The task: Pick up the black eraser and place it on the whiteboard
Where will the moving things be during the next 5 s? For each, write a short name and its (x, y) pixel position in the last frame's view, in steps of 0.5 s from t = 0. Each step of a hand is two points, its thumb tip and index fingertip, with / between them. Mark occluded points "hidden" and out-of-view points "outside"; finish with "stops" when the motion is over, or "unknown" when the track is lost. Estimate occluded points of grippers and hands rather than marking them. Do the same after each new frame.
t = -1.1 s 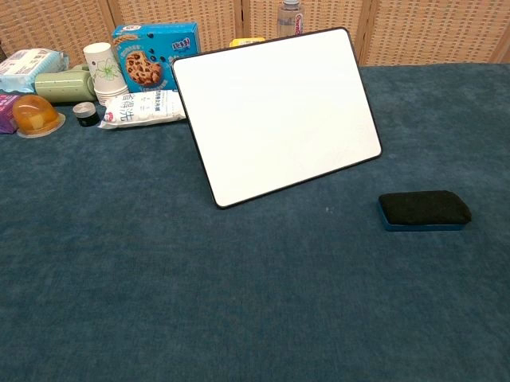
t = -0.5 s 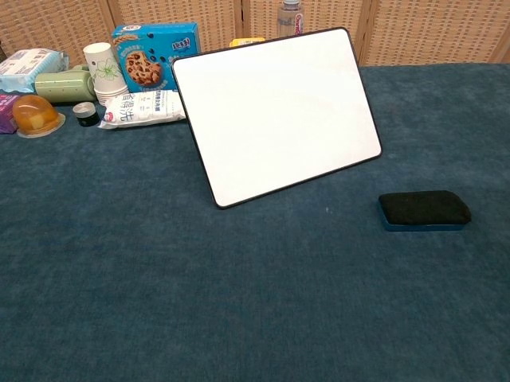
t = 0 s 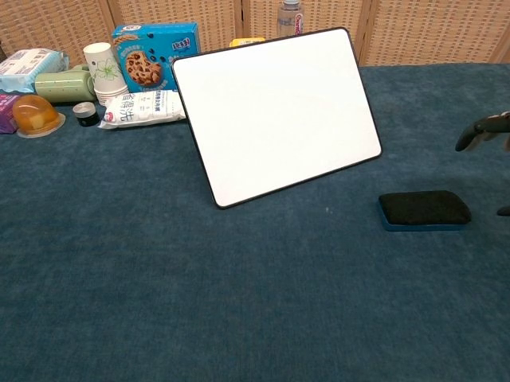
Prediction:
black and blue eraser: (424, 211) (424, 211) (424, 213) (405, 161) (355, 92) (314, 61) (315, 74) (313, 84) (320, 92) (323, 106) (323, 107)
five-fingered robot hand: (498, 212)/(457, 149) (461, 233)/(424, 177) (437, 232)/(414, 190) (413, 184)/(403, 143) (360, 115)/(357, 72) (317, 82)/(318, 42) (318, 92)/(317, 57) (315, 103)/(313, 57) (321, 110)/(315, 25) (320, 118)/(316, 31) (339, 110)/(339, 20)

